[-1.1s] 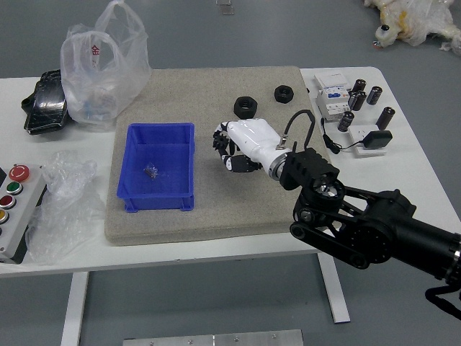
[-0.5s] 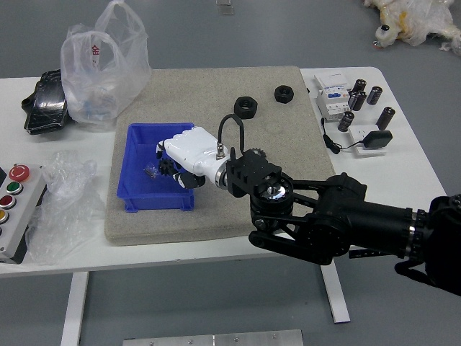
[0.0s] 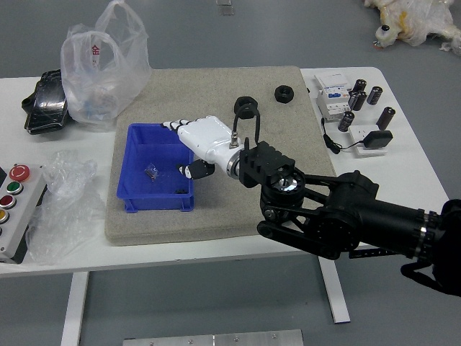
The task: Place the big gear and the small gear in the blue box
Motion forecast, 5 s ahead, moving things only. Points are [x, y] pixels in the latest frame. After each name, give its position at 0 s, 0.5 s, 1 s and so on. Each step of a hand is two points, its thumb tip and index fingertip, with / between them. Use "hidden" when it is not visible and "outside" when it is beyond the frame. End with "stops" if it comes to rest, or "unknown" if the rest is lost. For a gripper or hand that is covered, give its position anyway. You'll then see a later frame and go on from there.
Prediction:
big black gear: hidden [255, 159] [255, 159] [256, 159] [243, 145] [211, 147] [172, 167] [166, 184] [166, 174] stops
white five-fingered robot hand: [178, 167]/[162, 125] [248, 152]/[253, 111] [253, 167]/[263, 130] [249, 168]/[254, 142] [242, 156]/[243, 132] [212, 160]/[209, 134] [175, 180]/[167, 153] [169, 181]/[154, 141] [184, 149]/[179, 99] [272, 94]/[282, 63] [340, 108]/[343, 80]

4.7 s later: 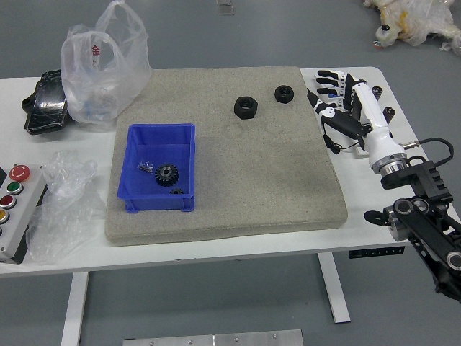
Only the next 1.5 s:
white five-fingered robot hand: [308, 94]/[318, 73] [361, 118]/[360, 84] [384, 114]/[378, 80] [390, 112]/[384, 78]

